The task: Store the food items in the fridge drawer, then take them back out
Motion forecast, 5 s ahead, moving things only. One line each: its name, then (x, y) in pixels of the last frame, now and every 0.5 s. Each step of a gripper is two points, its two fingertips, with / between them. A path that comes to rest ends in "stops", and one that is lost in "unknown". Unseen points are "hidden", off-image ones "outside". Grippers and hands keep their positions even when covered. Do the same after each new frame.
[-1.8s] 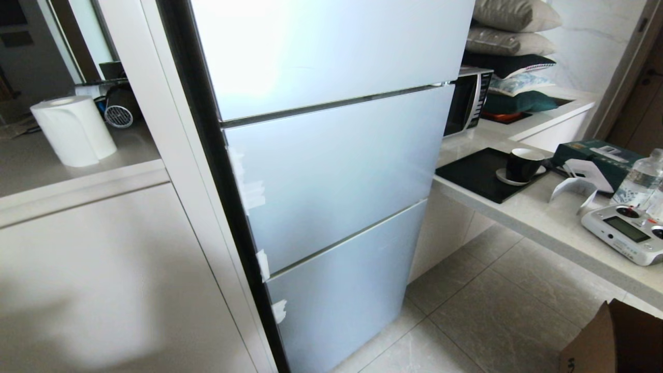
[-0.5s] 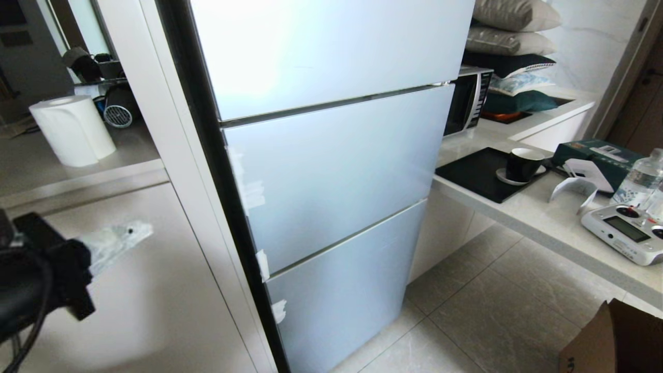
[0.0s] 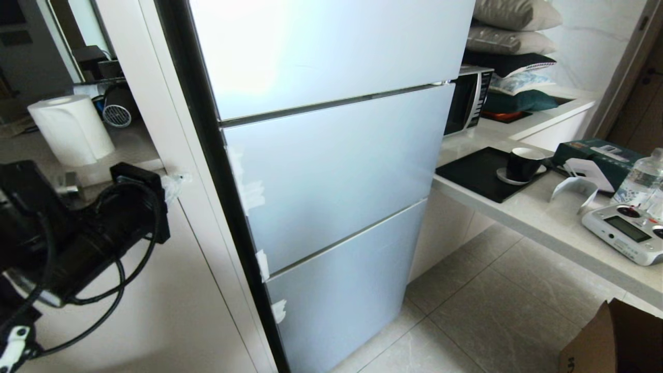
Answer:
silver fridge middle door: (344, 170) (344, 170) (344, 170) (344, 170) (344, 170) (344, 170) (348, 174) (382, 187) (426, 204) (491, 216) (532, 198)
robot's left gripper: (180, 166)/(180, 164) (206, 157)/(206, 155) (206, 154)/(206, 152) (205, 146)/(205, 145) (214, 149)/(214, 147) (226, 151)/(226, 150) (237, 156)/(237, 155) (246, 166)/(246, 164) (277, 191)/(278, 189) (226, 236)/(225, 236) (5, 209)/(6, 209)

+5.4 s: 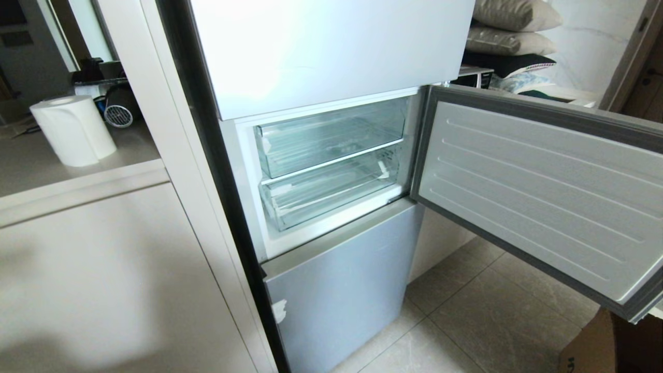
silver fridge middle door: (545, 181) (543, 188) (541, 193) (539, 198) (538, 200) (538, 199) (540, 196) (542, 192) (543, 189) (544, 184) (545, 180)
robot's right gripper: outside outside outside outside (623, 292)/(624, 291) (586, 241)/(587, 241) (606, 236)/(607, 236) (628, 226)/(630, 226) (643, 228)/(644, 228) (659, 237)/(660, 238) (655, 250)/(656, 251)

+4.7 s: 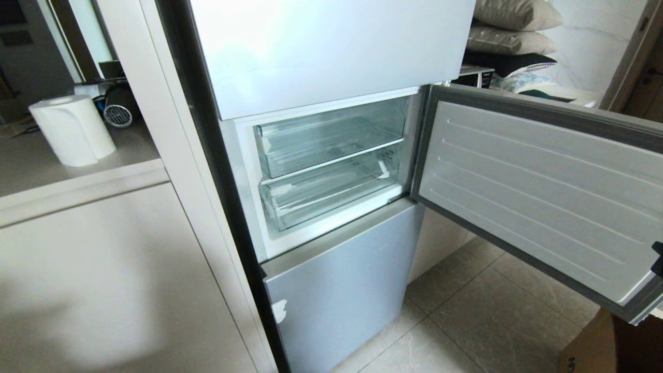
silver fridge middle door: (545, 181) (546, 179) (546, 179) (546, 179) (558, 183) (616, 201) (644, 211) stops
clear plastic fridge drawer: (329, 184) (329, 184) (329, 184) (329, 184) (338, 184) (405, 186) (471, 193) (493, 197) stops
robot's right gripper: (658, 238)/(659, 239) (643, 273)/(644, 274) (600, 327)/(601, 326) (570, 336)/(571, 336) (558, 340)/(559, 339) (529, 312)/(530, 312) (492, 284)/(493, 284) (470, 250)/(471, 250) (443, 237)/(463, 235) (426, 217)/(458, 213) (418, 209)/(455, 206)

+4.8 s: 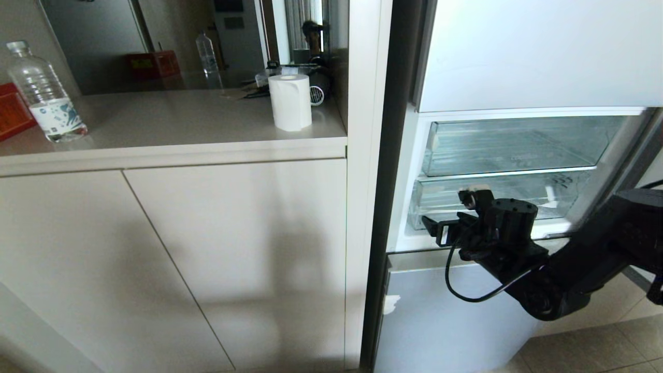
clear plastic fridge drawer: (493, 197) (493, 197) (493, 197) (493, 197) (493, 197) (493, 197) (493, 197) (502, 203) (514, 213) (519, 218) (518, 217)
robot's right gripper: (422, 213)/(457, 209) (414, 203)/(452, 201) (412, 196)/(450, 194) (411, 193)/(449, 192) (410, 192)/(448, 192) (419, 192)/(436, 192) (424, 191)/(426, 191) (430, 202)/(431, 202) (452, 225)/(453, 225) (466, 232)/(470, 232) (459, 231)/(490, 231)

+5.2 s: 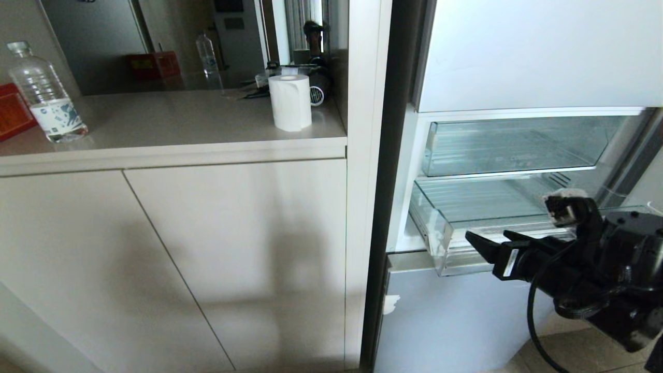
silver fridge middle door: (647, 212) (647, 212) (647, 212) (647, 212) (647, 212) (647, 212) (647, 212) (647, 212) (647, 212) (647, 212) (635, 206)
clear plastic fridge drawer: (517, 217) (517, 217) (518, 218) (522, 224) (540, 248) (540, 249) (540, 249) (540, 249) (539, 249) (534, 247) (488, 235)
robot's right gripper: (467, 226)/(505, 226) (491, 210)/(543, 211) (473, 201)/(522, 202) (472, 218)/(521, 216) (492, 239)/(547, 237) (516, 259)/(577, 257) (516, 222)/(572, 223) (627, 249)/(633, 250) outside outside outside

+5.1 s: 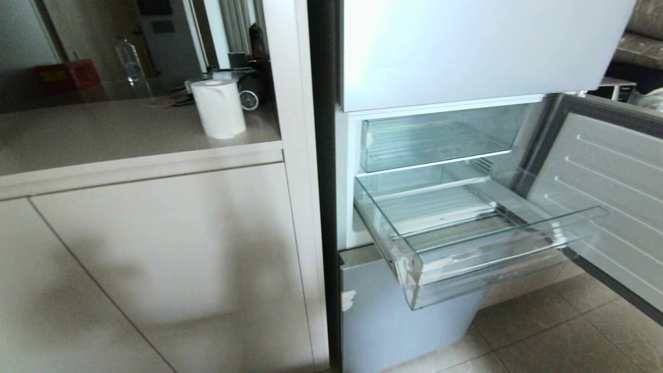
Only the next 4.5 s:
silver fridge middle door: (629, 203) (565, 187) (504, 174) stops
clear plastic fridge drawer: (461, 228) (387, 221) (318, 218) stops

